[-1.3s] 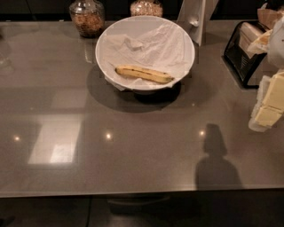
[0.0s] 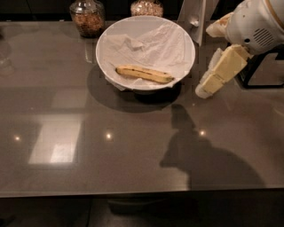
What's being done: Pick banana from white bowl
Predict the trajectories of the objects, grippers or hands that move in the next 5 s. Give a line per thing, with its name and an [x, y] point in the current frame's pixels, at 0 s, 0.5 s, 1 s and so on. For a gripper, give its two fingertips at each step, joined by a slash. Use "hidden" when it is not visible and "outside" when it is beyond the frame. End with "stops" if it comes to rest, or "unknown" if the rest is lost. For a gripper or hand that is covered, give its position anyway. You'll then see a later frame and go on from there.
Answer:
robot gripper: [201, 94]/[207, 31] [166, 77]/[175, 27] [152, 70]/[164, 24] [146, 68]/[160, 23] [140, 67]/[151, 34] [138, 70]/[144, 49] [139, 75]/[146, 56] [141, 78]/[147, 61] [143, 80]/[149, 63] [145, 80]/[150, 65] [146, 80]/[150, 67]

